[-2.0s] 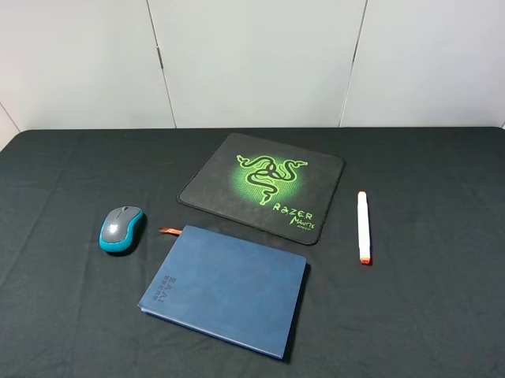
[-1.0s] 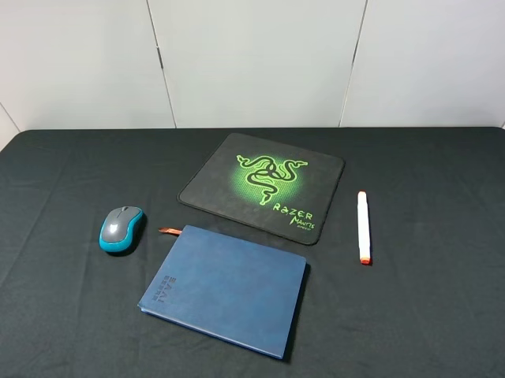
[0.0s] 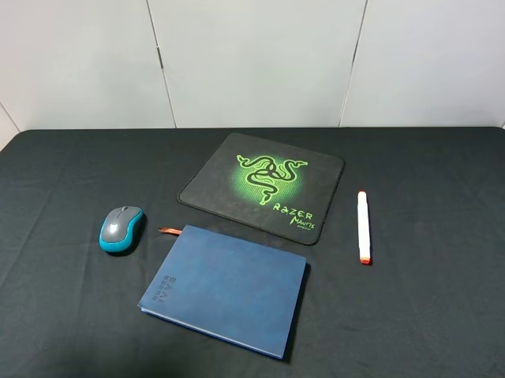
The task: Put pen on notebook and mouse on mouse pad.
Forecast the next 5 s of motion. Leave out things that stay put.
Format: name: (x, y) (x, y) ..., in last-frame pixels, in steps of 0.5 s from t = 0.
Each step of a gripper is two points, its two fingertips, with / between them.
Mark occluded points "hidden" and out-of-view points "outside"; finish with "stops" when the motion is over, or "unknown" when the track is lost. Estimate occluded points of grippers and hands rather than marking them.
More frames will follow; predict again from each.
gray and teal computer mouse: (122, 229) (122, 229) (122, 229) (122, 229) (121, 229) (118, 221) (107, 183) (130, 147) (199, 156) (237, 163) (244, 170)
left gripper: outside (2, 203)/(65, 204) (58, 226)/(119, 229) (83, 231)/(141, 232) (93, 232)/(143, 232) (97, 225)/(132, 224) (84, 188)/(124, 188) (109, 149)/(147, 152) (180, 155)/(213, 161) (222, 161)/(251, 168) (229, 167)/(258, 174)

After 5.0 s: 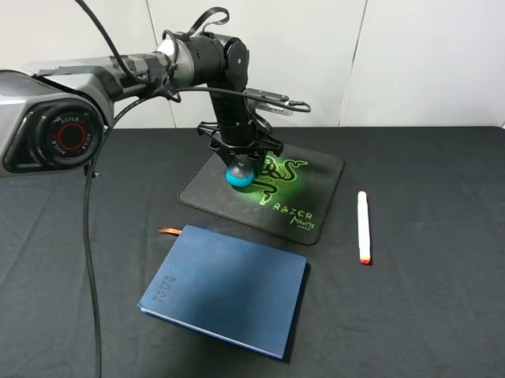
left gripper: (229, 167)/(258, 174) (222, 164)/(267, 177) (233, 128)/(284, 139) (233, 92)/(291, 102) (182, 86)/(244, 106) (76, 107)/(142, 134) (0, 181)/(43, 187) outside outside outside outside

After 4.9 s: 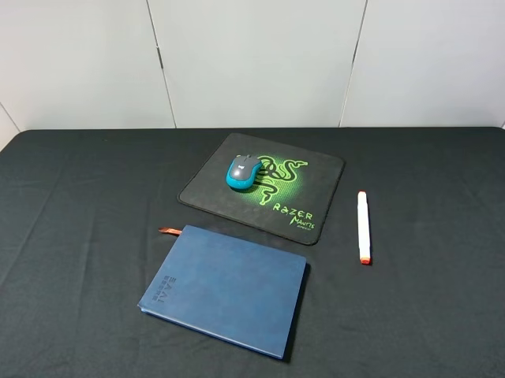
right gripper: outside outside outside outside outside (395, 167)/(453, 151) (357, 186)/(410, 171) (343, 216)/(394, 207) (339, 228)/(389, 220) (348, 234)/(382, 223) (357, 235)/(374, 226)

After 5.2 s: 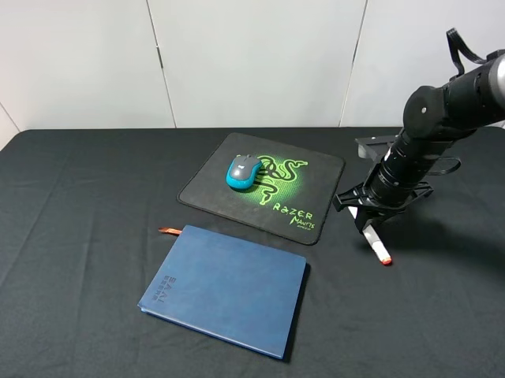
white pen with orange ends: (367, 231) (372, 224) (367, 224) (344, 240) (291, 269) (242, 286) (223, 277) (223, 278) (225, 282) stops
right gripper: (361, 233)/(370, 228) (365, 225)/(375, 220) (359, 226)/(369, 219) (337, 244)/(347, 234) (282, 275)/(292, 264) (235, 293)/(243, 281) (217, 284)/(225, 273) (209, 292)/(231, 264) (203, 304)/(240, 255) (211, 275)/(252, 221) (224, 226)/(272, 165)

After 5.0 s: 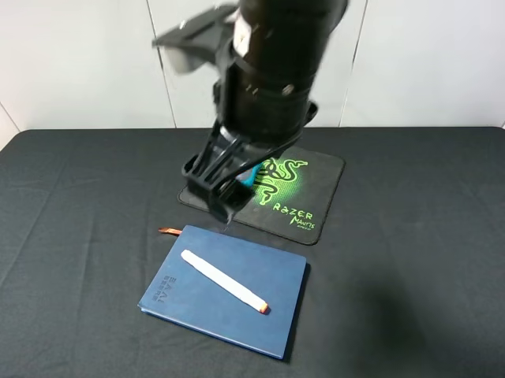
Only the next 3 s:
right gripper: (225, 222)/(274, 161) (337, 237)/(384, 160) (423, 249)/(467, 159) outside outside outside outside

